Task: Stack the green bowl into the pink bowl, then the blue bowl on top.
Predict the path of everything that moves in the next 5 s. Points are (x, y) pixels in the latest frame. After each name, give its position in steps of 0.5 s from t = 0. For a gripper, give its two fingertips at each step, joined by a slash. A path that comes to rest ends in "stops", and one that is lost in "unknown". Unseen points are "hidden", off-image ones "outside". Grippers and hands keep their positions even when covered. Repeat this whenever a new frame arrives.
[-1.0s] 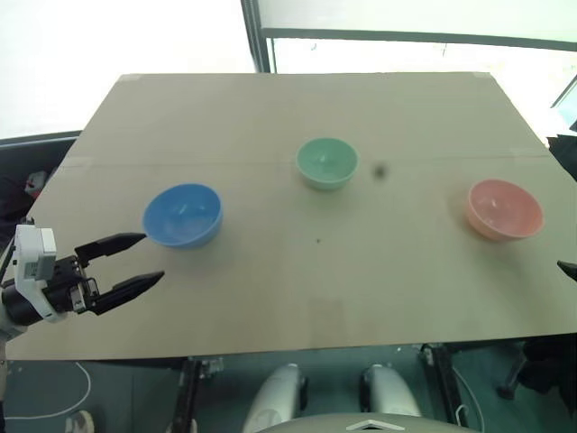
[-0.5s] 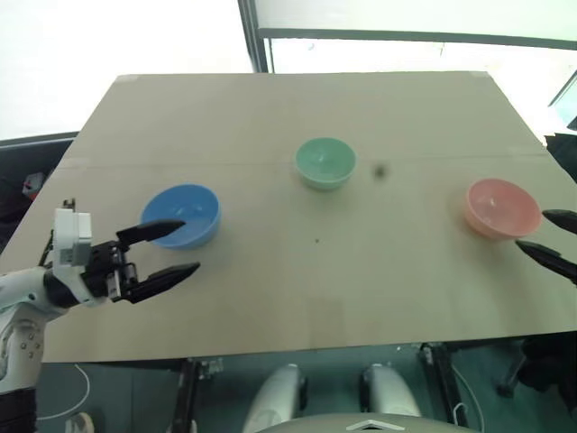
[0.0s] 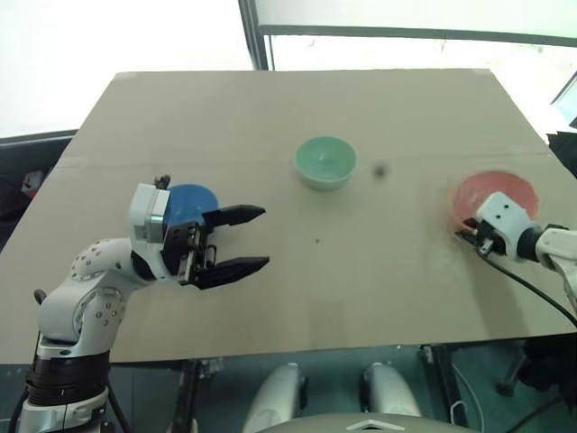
pink bowl: (495, 202) (402, 201) (360, 207) (354, 209) (354, 209) (354, 209) (363, 208) (363, 208) (365, 208) (368, 208) (371, 208)
green bowl: (325, 163) (325, 163) (325, 163) (316, 162) (308, 160) (307, 117) (361, 200) (364, 201) (367, 202) (369, 202) (371, 203)
blue bowl: (180, 216) (180, 216) (180, 216) (167, 220) (167, 220) (167, 220) (178, 215) (178, 215) (222, 199) (297, 174) (374, 162)
left gripper: (266, 210)/(270, 259) (258, 218)/(266, 263) (256, 222)/(267, 264) (225, 211)/(246, 244) (203, 220)/(234, 249) (202, 213)/(234, 242) (214, 198)/(241, 228) (192, 206)/(225, 224) (232, 214)/(252, 230) (300, 199)/(312, 210) (368, 195)/(375, 203)
right gripper: (463, 221)/(455, 233) (383, 223)/(375, 232) (347, 202)/(336, 235) (305, 171)/(292, 195) (294, 179)/(291, 186) (295, 142)/(292, 150) (337, 208)/(333, 226) (349, 191)/(338, 219) (374, 182)/(358, 210) (406, 173)/(386, 200) (436, 172)/(410, 198)

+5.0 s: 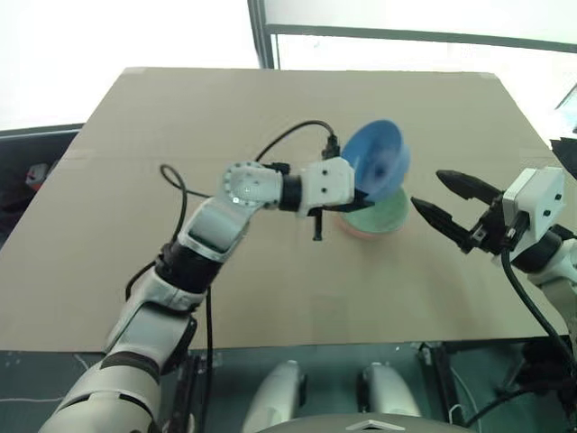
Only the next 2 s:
blue bowl: (374, 162) (377, 171) (374, 184) (373, 198) (376, 198)
left gripper: (368, 195)/(375, 203) (364, 201)/(368, 209) (366, 190)/(365, 208) (331, 180)/(336, 213) (269, 199)/(288, 234)
right gripper: (436, 172)/(410, 198) (488, 221)/(454, 249) (495, 210)/(451, 250) (478, 211)/(439, 248) (467, 213)/(435, 246)

